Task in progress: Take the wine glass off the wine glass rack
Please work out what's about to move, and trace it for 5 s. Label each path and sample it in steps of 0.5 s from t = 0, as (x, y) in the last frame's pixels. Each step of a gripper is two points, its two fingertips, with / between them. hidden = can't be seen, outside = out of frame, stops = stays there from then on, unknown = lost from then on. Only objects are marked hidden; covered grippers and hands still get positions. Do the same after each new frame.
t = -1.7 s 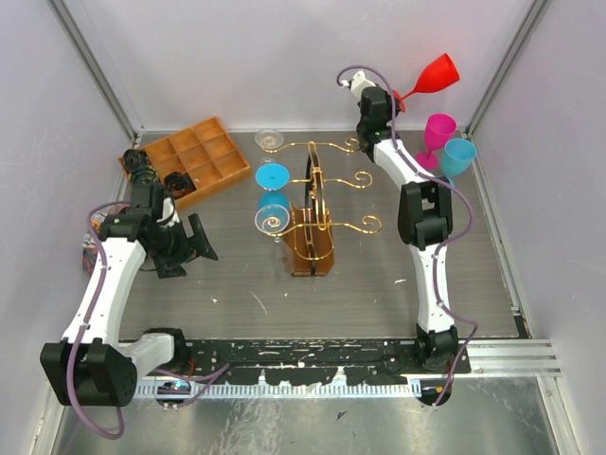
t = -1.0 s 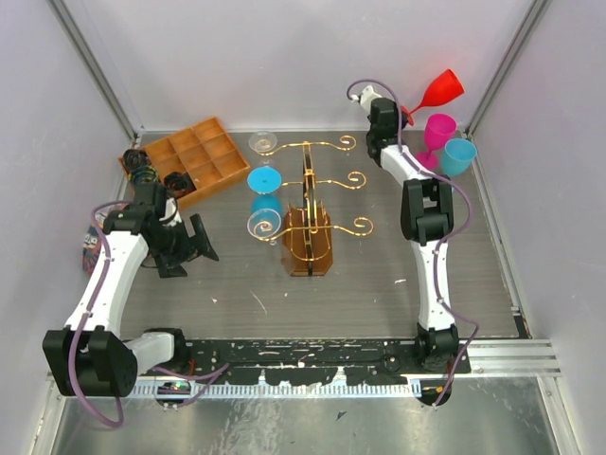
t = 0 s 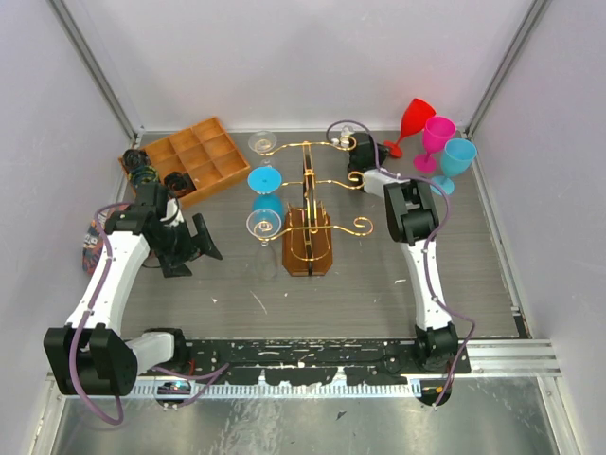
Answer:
red wine glass: (412, 122) (399, 124) (389, 129) stops
robot's left gripper: (192, 273)/(220, 257) (191, 273)/(219, 257) (192, 273)/(219, 256) (186, 269)/(215, 252) (182, 269)/(211, 250) stops
robot's right gripper: (387, 149)/(388, 148) (375, 158)/(381, 147) (368, 163)/(376, 153) (350, 191)/(361, 181) (366, 214)/(376, 212) (387, 138)/(394, 138) (295, 149)/(300, 149) (274, 169)/(282, 169) (270, 169)/(280, 168) (261, 177)/(271, 175) (267, 174)/(269, 174)

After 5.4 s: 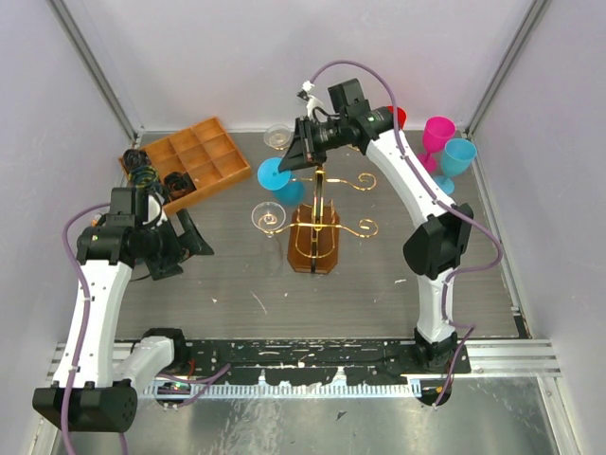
blue wine glass: (281, 182) (275, 182) (280, 175) (302, 148) (341, 99) (393, 103) (473, 158) (496, 217) (489, 231) (490, 235) (488, 231)
clear wine glass: (278, 151) (278, 151) (281, 150) (287, 147) (296, 141) stops
clear wine glass: (271, 237) (271, 237) (271, 235) (272, 230) (269, 219) stops
robot's right gripper: (279, 170)/(280, 170) (269, 169)/(270, 169) (282, 169)/(283, 169) (313, 126)/(313, 127) (374, 73)/(374, 74) (407, 63)/(407, 64) (455, 144)/(456, 145) (452, 209)/(453, 210) (445, 230)/(446, 230) (447, 238)/(449, 238) (449, 236)/(450, 236)

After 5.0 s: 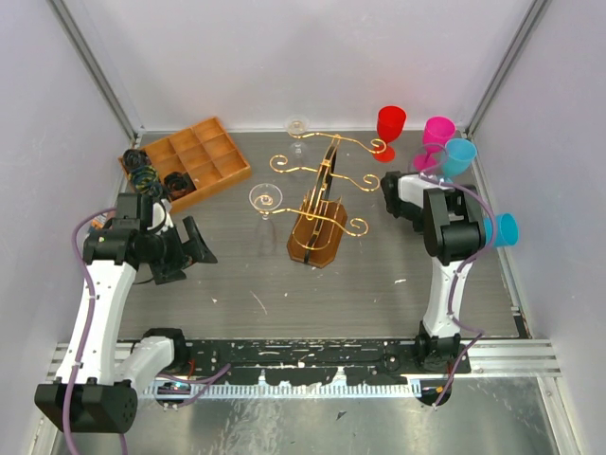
blue wine glass: (488, 230) (479, 227) (469, 224) (462, 223) stops
robot's left gripper: (186, 275)/(215, 259) (186, 276)/(214, 260) (185, 276)/(214, 260) (185, 275)/(214, 260) (185, 276)/(214, 260) (185, 277)/(214, 261) (184, 277)/(213, 261) (182, 257)/(211, 240) (209, 147)/(226, 129) (264, 118)/(280, 103) (288, 124)/(297, 116)
robot's right gripper: (449, 236)/(450, 236) (442, 240)/(447, 238) (433, 239)/(446, 235) (409, 231)/(428, 229) (373, 225)/(392, 228) (385, 206)/(402, 214) (416, 111)/(433, 117) (352, 139)/(367, 142) (341, 131)/(356, 134) (348, 125)/(365, 128) (365, 128)/(383, 131)

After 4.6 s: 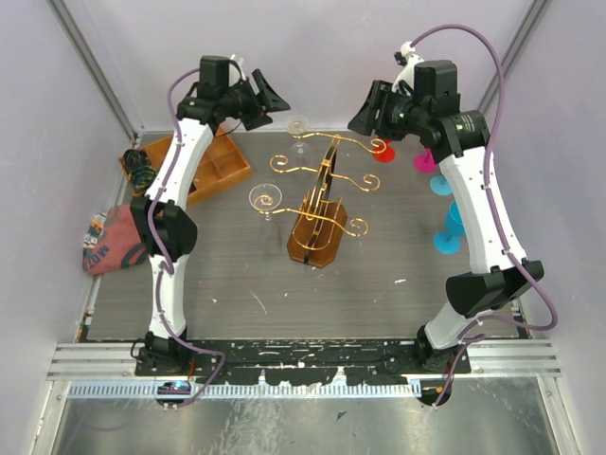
clear wine glass: (297, 140) (296, 141) (280, 145) (278, 146) (278, 146) (278, 146) (289, 138) (299, 115) (290, 79) (289, 83) (292, 90)
robot's left gripper: (272, 120)/(288, 106) (289, 122)/(296, 117) (290, 117)/(290, 117) (285, 118)/(285, 118) (279, 118)/(279, 118) (277, 120)/(277, 120) (289, 110)/(289, 110) (297, 90)/(297, 90) (280, 55)/(280, 55) (279, 68)/(279, 68) (279, 74)/(279, 74)
robot's right gripper: (350, 125)/(367, 128) (369, 129)/(387, 132) (371, 136)/(388, 140) (371, 140)/(388, 143) (372, 141)/(389, 144) (372, 142)/(389, 145) (372, 142)/(389, 145) (371, 142)/(389, 146) (349, 110)/(365, 132) (313, 74)/(305, 113) (298, 63)/(286, 96)

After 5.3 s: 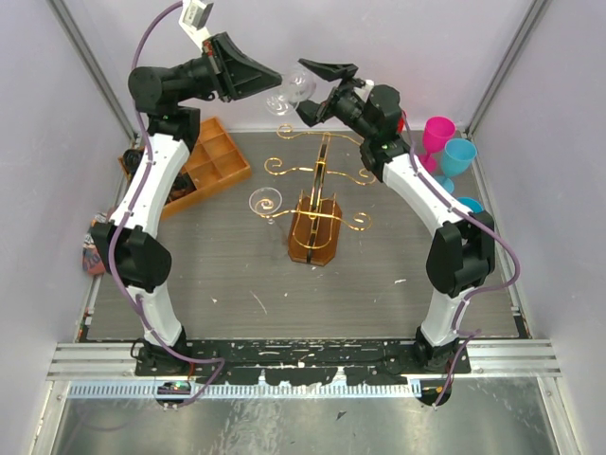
clear wine glass: (293, 91) (299, 87) (326, 91) (384, 107) (410, 130) (413, 150) (416, 167) (411, 177) (406, 184) stops
robot's left gripper: (280, 77)/(280, 77) (278, 81)/(276, 83) (254, 81)/(251, 85) (235, 116)/(235, 120) (233, 145)/(235, 148) (230, 152)/(233, 154) (228, 161)/(232, 164) (228, 163)/(233, 165) (228, 166)/(233, 167) (228, 168)/(233, 169) (228, 183)/(233, 181)
robot's right gripper: (299, 63)/(286, 94) (301, 66)/(287, 96) (334, 47)/(323, 78) (425, 66)/(435, 88) (421, 105)/(449, 115) (406, 147)/(435, 151) (412, 151)/(438, 158) (408, 161)/(433, 168) (403, 163)/(431, 171) (401, 164)/(432, 174) (394, 163)/(427, 173)

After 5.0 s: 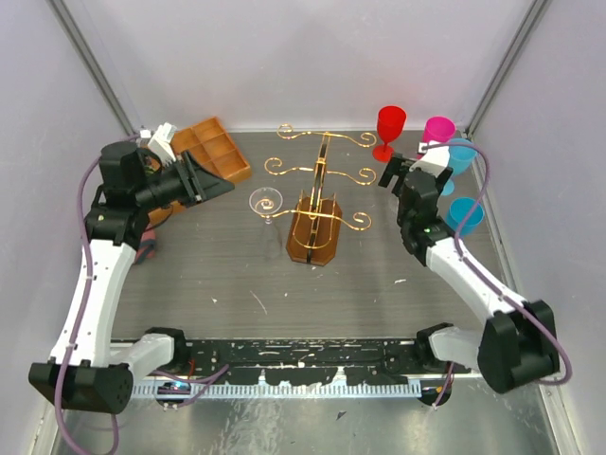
clear wine glass: (268, 223) (268, 223) (267, 222) (264, 218) (263, 212) (262, 213) (284, 193) (288, 177) (288, 171) (289, 162) (280, 152)
robot's left gripper: (228, 186)/(233, 184) (234, 206)/(243, 200) (250, 201)/(257, 196) (264, 195)/(265, 194) (266, 184)/(266, 184) (261, 191)/(261, 191) (282, 171)/(282, 171) (278, 148)/(278, 148) (274, 161)/(274, 161) (271, 160)/(271, 160) (264, 159)/(264, 159)
robot's right gripper: (393, 165)/(426, 174) (397, 165)/(430, 176) (396, 177)/(430, 187) (402, 177)/(436, 188) (403, 177)/(438, 188) (404, 176)/(439, 188) (395, 164)/(430, 176) (342, 152)/(367, 171) (300, 144)/(307, 178) (285, 136)/(286, 173) (287, 130)/(285, 162)

